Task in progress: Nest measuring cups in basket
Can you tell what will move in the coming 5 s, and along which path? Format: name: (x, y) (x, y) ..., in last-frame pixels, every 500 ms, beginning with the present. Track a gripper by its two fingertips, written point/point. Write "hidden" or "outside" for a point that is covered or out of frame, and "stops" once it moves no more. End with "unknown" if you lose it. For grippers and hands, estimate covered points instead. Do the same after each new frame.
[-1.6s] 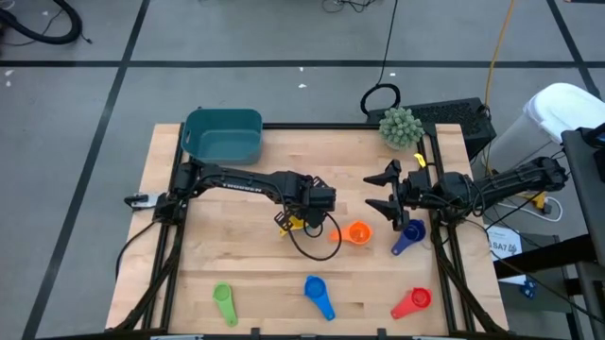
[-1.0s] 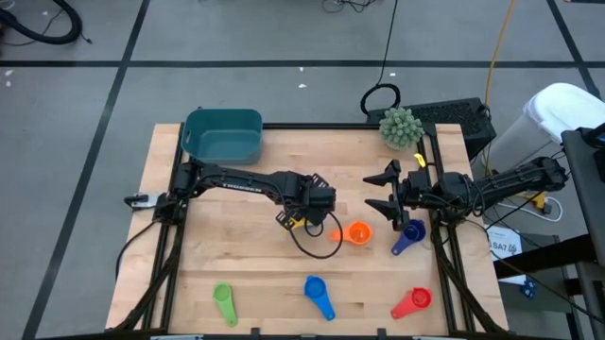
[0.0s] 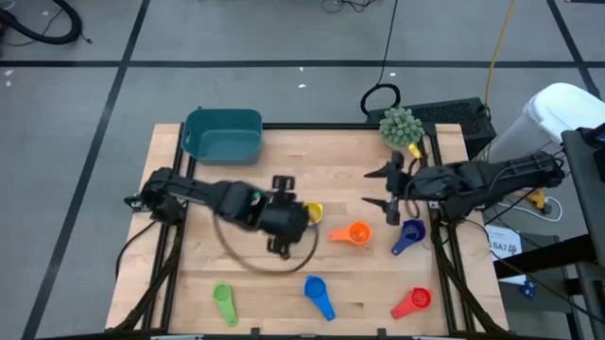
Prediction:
navy measuring cup: (410, 235) (410, 235) (410, 235) (410, 235) (410, 235) (410, 235) (410, 234) (409, 233) (408, 232) (396, 231) (357, 228)
robot's left gripper: (299, 205)/(298, 219) (278, 220)/(280, 234) (272, 225)/(275, 238) (279, 225)/(281, 237) (281, 224)/(283, 237) (283, 224)/(285, 237) (285, 222)/(287, 236) (284, 222)/(287, 236) (284, 222)/(287, 235) (284, 222)/(287, 235) (286, 215)/(289, 228)
robot's right gripper: (362, 200)/(365, 179) (353, 230)/(351, 208) (395, 220)/(398, 201) (408, 237)/(410, 219) (407, 244)/(408, 226) (418, 249)/(421, 232) (412, 248)/(415, 231) (410, 250)/(414, 234) (412, 243)/(413, 240) (406, 238)/(406, 238) (357, 245)/(357, 245)

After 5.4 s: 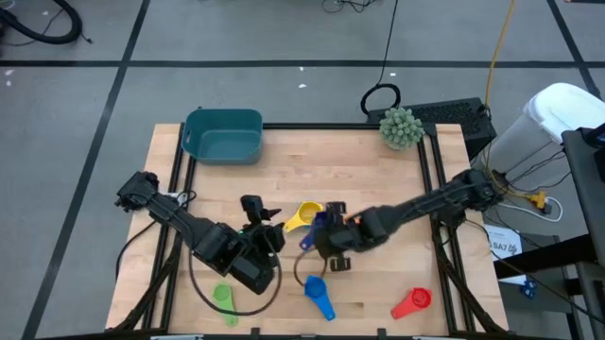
navy measuring cup: (317, 228) (318, 222) (319, 216) (323, 218) (328, 222) (331, 224) (331, 224) (328, 222) (319, 218) (309, 214) (302, 210)
robot's left gripper: (280, 209)/(283, 222) (261, 198)/(267, 211) (260, 198)/(266, 212) (259, 203)/(265, 217) (259, 203)/(265, 217) (259, 205)/(264, 219) (259, 205)/(264, 219) (259, 205)/(265, 219) (262, 204)/(267, 218) stops
robot's right gripper: (324, 235)/(324, 235) (308, 223)/(308, 223) (322, 217)/(322, 217) (349, 228)/(349, 228) (354, 233)/(354, 233) (353, 237)/(353, 237) (353, 237)/(353, 237) (349, 233)/(349, 233) (323, 227)/(323, 227) (309, 219)/(309, 219) (304, 219)/(304, 219)

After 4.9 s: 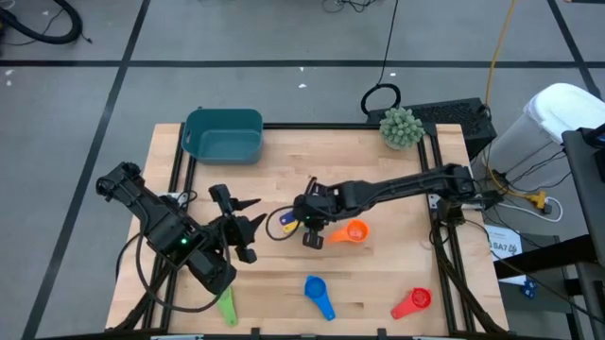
robot's right gripper: (304, 219)/(304, 219) (305, 221)/(305, 221) (306, 218)/(306, 218) (310, 221)/(310, 221) (306, 228)/(307, 220) (307, 225)/(309, 212) (349, 234)/(350, 221) (363, 240)/(364, 227) (357, 244)/(358, 231) (357, 243)/(358, 230) (361, 237)/(361, 235)

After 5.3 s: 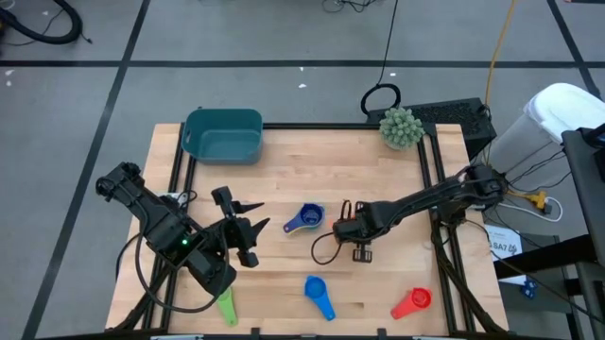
orange measuring cup: (353, 224) (311, 218) (306, 216) (302, 214) (303, 216) (304, 217) (306, 224) stops
robot's left gripper: (265, 203)/(270, 218) (266, 202)/(272, 216) (268, 203)/(274, 218) (268, 203)/(274, 218) (272, 206)/(277, 221) (275, 206)/(280, 221) (279, 209)/(283, 224) (282, 209)/(287, 225) stops
robot's right gripper: (357, 234)/(357, 234) (317, 230)/(317, 230) (312, 227)/(312, 227) (307, 222)/(307, 222) (311, 221)/(311, 221) (310, 224)/(310, 224) (311, 230)/(311, 230) (311, 226)/(311, 226) (313, 227)/(313, 227) (313, 234)/(310, 227) (311, 232)/(307, 220)

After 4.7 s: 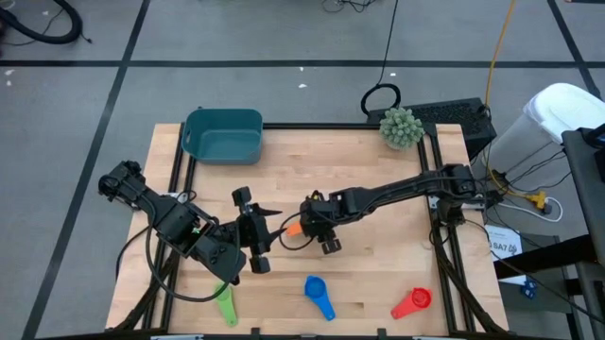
robot's left gripper: (283, 212)/(287, 228) (287, 219)/(290, 235) (299, 257)/(298, 273) (305, 279)/(299, 293) (305, 277)/(298, 288) (309, 276)/(302, 286) (312, 290)/(303, 298) (315, 300)/(307, 310) (316, 299)/(312, 307) (316, 296)/(309, 309) (316, 291)/(313, 297)
robot's right gripper: (312, 235)/(309, 224) (312, 227)/(309, 215) (359, 231)/(358, 218) (376, 241)/(377, 229) (378, 244)/(378, 233) (377, 245)/(378, 233) (375, 246)/(376, 234) (374, 246)/(375, 234) (371, 249)/(371, 237) stops

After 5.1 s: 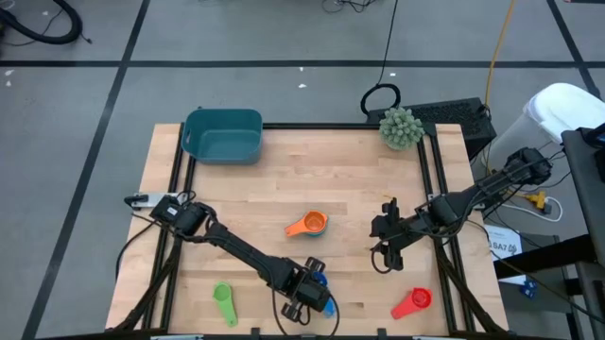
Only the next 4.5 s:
bright blue measuring cup: (321, 292) (328, 288) (334, 285) stops
robot's left gripper: (314, 293)/(312, 295) (320, 293)/(319, 293) (328, 283)/(328, 283) stops
robot's right gripper: (370, 249)/(370, 237) (361, 250)/(363, 239) (348, 262)/(350, 253) (340, 269)/(341, 260) (336, 270)/(337, 262) (335, 267)/(335, 267) (336, 270)/(336, 270) (336, 276)/(335, 269) (338, 278)/(337, 269) (337, 273)/(337, 273)

